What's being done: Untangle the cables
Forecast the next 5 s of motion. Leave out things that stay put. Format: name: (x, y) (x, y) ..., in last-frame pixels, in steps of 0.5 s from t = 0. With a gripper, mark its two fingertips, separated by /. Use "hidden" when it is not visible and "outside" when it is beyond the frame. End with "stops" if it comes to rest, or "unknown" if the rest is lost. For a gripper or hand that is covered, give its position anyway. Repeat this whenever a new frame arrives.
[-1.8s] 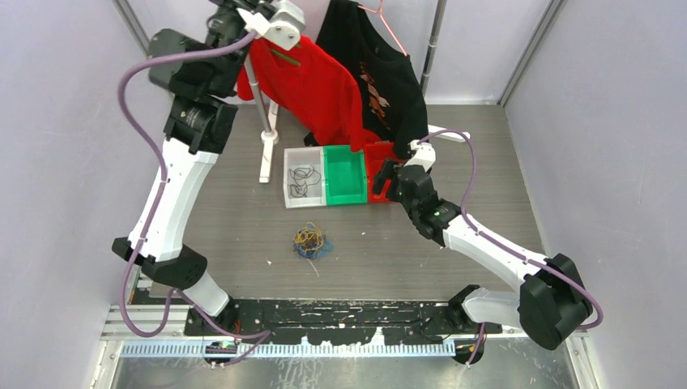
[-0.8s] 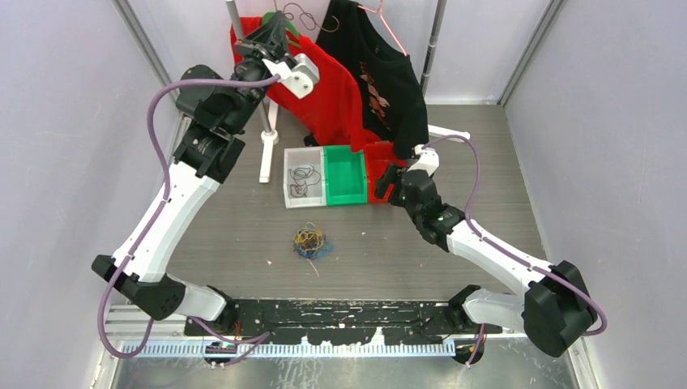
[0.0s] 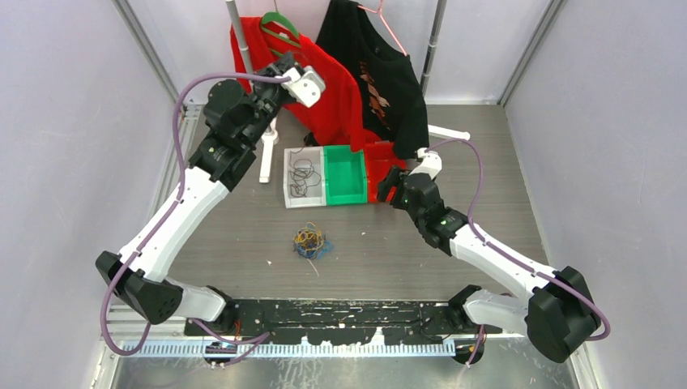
thin brown cable: (299, 129) (307, 148) (306, 164) (305, 177) (306, 182) (306, 182) (306, 181) (306, 180) (306, 179) (298, 178) (293, 177)
robot's left gripper: (291, 53)/(292, 54) (296, 86)/(297, 87) (303, 110)/(303, 111) (299, 147)/(300, 148) (301, 162)/(302, 163) (313, 159)/(313, 160) (304, 155)/(310, 163) (304, 140)/(319, 161) (290, 182)/(296, 189) (299, 175)/(303, 179) (292, 164)/(306, 182)
robot's right gripper: (380, 184)/(404, 189) (381, 186)/(404, 191) (382, 188)/(406, 193) (385, 188)/(408, 194) (386, 186)/(408, 192) (384, 176)/(406, 183) (381, 169)/(401, 174) (379, 174)/(400, 178) (373, 174)/(391, 177) (359, 180)/(375, 182) (369, 188)/(384, 191)

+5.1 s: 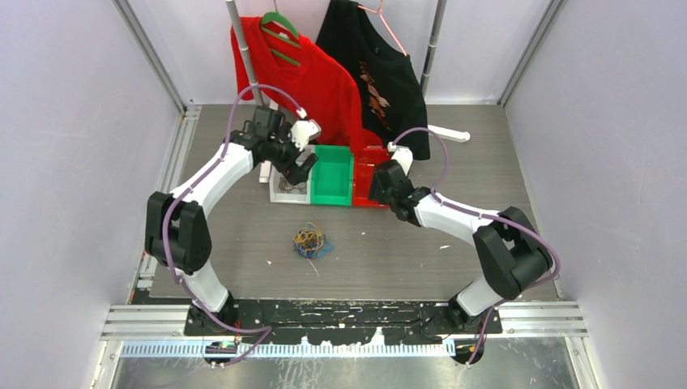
thin brown cable: (310, 242) (310, 242) (310, 242) (310, 242) (310, 241) (302, 236) (291, 228) stops
blue cable: (312, 246) (312, 246) (312, 246) (312, 246) (312, 246) (306, 242) (297, 236) (299, 236) (302, 232) (300, 230) (300, 239)
yellow cable: (309, 239) (309, 239) (309, 239) (310, 240) (310, 238) (301, 234) (287, 230) stops
robot's left gripper: (289, 157)/(306, 178) (282, 161)/(298, 185) (290, 227)/(298, 245) (293, 234)/(299, 248) (297, 241)/(298, 244) (297, 222)/(297, 222) (290, 207)/(290, 208) (290, 207)/(291, 208) (293, 206)/(293, 207) (295, 208)/(295, 209) (296, 213)/(296, 214)
robot's right gripper: (372, 190)/(388, 192) (371, 192)/(402, 193) (368, 214)/(395, 217) (372, 211)/(391, 214) (374, 201)/(390, 205) (363, 200)/(382, 203) (317, 209)/(340, 199) (297, 222)/(319, 208) (295, 216)/(312, 206) (297, 205)/(312, 198) (291, 208)/(300, 203)

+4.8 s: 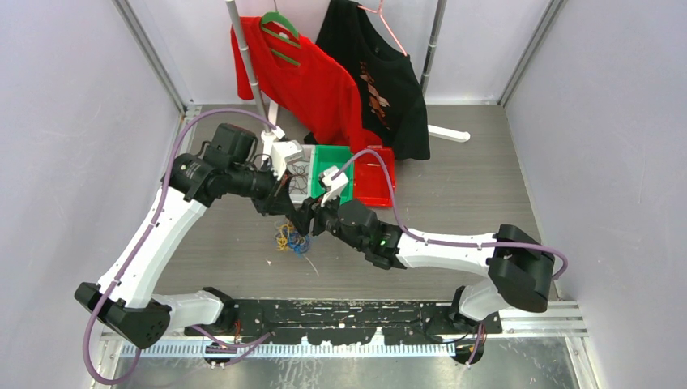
thin brown cable: (291, 231) (301, 225) (327, 238) (307, 247) (302, 246) (301, 242) (299, 236) (295, 229) (304, 208) (301, 179) (281, 137)
blue cable: (296, 241) (306, 235) (330, 248) (311, 261) (300, 257) (304, 255) (306, 246) (301, 246) (310, 243) (312, 238) (300, 217)
yellow cable: (286, 236) (298, 226) (333, 243) (307, 250) (305, 248) (305, 246) (297, 243) (289, 240) (302, 241) (309, 239) (299, 217)
robot's left gripper: (295, 210)/(296, 211) (292, 212)/(292, 213) (287, 213)/(298, 234) (289, 216)/(296, 241) (291, 217)/(294, 230) (290, 220)/(290, 221) (293, 219)/(294, 220) (300, 200)/(300, 201) (298, 168)/(298, 169) (285, 124)/(286, 125) (255, 61)/(256, 63)
robot's right gripper: (287, 212)/(303, 203) (304, 206)/(306, 205) (305, 214)/(305, 214) (295, 224)/(295, 224) (293, 228)/(293, 228) (293, 223)/(298, 219) (285, 209)/(297, 202) (285, 223)/(302, 215) (296, 227)/(314, 220) (300, 232)/(318, 225) (305, 239)/(320, 235)

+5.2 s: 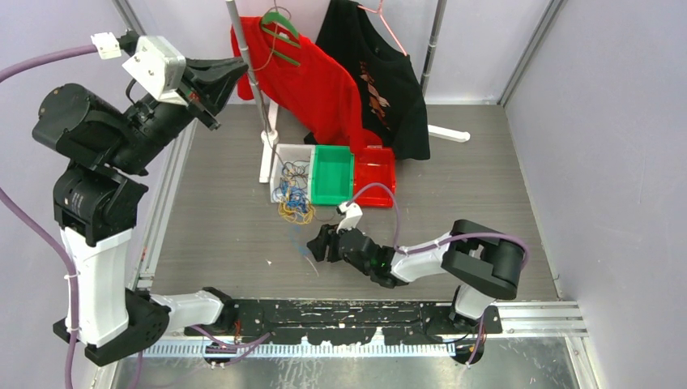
thin brown cable: (273, 118) (289, 164) (299, 170) (294, 174) (304, 188) (302, 181) (293, 172) (275, 158) (250, 142) (219, 127) (194, 123)
blue cable: (294, 207) (288, 221) (311, 238) (293, 231) (311, 254) (306, 244) (296, 252) (304, 262) (307, 262) (276, 243) (247, 230)
yellow cable: (295, 206) (280, 220) (311, 227) (297, 220) (316, 246) (314, 239) (303, 247) (307, 251) (308, 253) (278, 236) (249, 226)
robot's left gripper: (245, 59)/(247, 60) (273, 113)/(274, 114) (273, 124)/(274, 125) (279, 129)/(280, 130) (281, 135)/(282, 136) (284, 133)/(284, 134) (266, 97)/(267, 98) (234, 54)/(236, 56) (215, 55)/(217, 57) outside outside
robot's right gripper: (308, 243)/(324, 239) (297, 229)/(318, 215) (295, 222)/(308, 213) (300, 224)/(315, 214) (285, 209)/(303, 192) (283, 207)/(290, 202) (288, 226)/(296, 223) (288, 230)/(297, 226) (296, 241)/(310, 234) (298, 243)/(311, 236) (281, 224)/(298, 210)

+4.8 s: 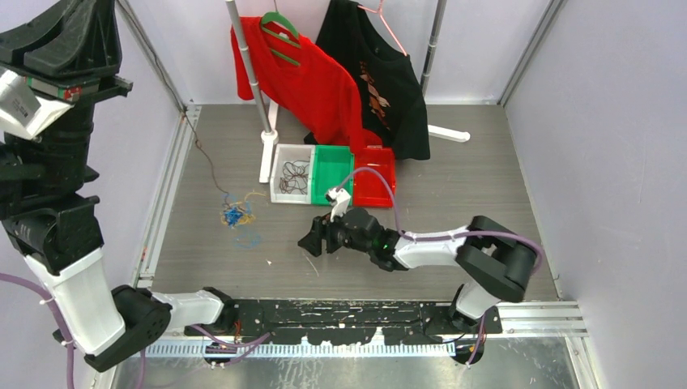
thin brown cable: (188, 120) (205, 129) (220, 127) (224, 92) (228, 118) (249, 119) (275, 114) (285, 121) (277, 136) (270, 150) (279, 153)
blue cable: (238, 221) (264, 247) (290, 242) (281, 246) (282, 249) (284, 248) stops
yellow cable: (242, 212) (262, 254) (292, 251) (279, 264) (278, 264) (280, 263) stops
robot's left gripper: outside outside outside outside outside (238, 20)/(240, 21) (278, 37)/(279, 39) (291, 53)/(292, 55) (273, 64)/(274, 65) (262, 75)/(263, 76) (270, 85)/(271, 86)
robot's right gripper: (299, 242)/(314, 233) (245, 220)/(259, 197) (242, 233)/(253, 217) (271, 254)/(283, 243) (278, 251)/(290, 241) (308, 229)/(323, 221) (328, 215)/(344, 211) (336, 215)/(351, 211) (317, 203)/(334, 199) (291, 170)/(308, 162) (297, 180)/(310, 174)

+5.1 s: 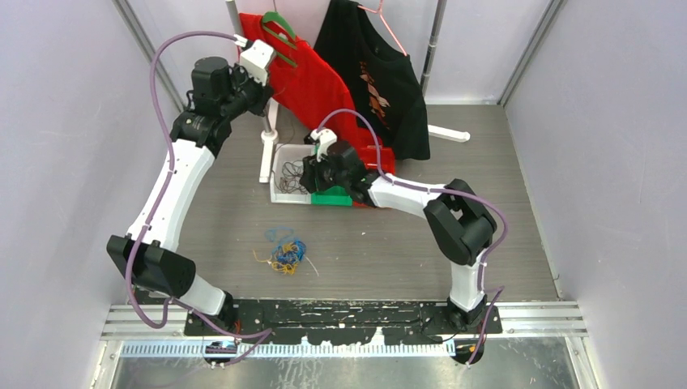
thin brown cable: (282, 153) (286, 167) (288, 175) (289, 180) (290, 185) stops
robot's left gripper: (274, 89)/(275, 90) (281, 110)/(282, 110) (291, 133)/(292, 134) (291, 149)/(292, 150) (294, 167)/(295, 168) (294, 172)/(294, 173) (289, 175)/(290, 176) (282, 170)/(282, 170) (283, 165)/(284, 166) (291, 154)/(291, 155) (295, 154)/(296, 155)
robot's right gripper: (300, 181)/(314, 175) (306, 177)/(319, 171) (322, 187)/(333, 183) (320, 183)/(332, 179) (318, 188)/(329, 184) (320, 187)/(331, 183) (322, 191)/(334, 187) (326, 196)/(338, 192) (326, 193)/(338, 189) (327, 191)/(339, 188) (314, 201)/(328, 193)

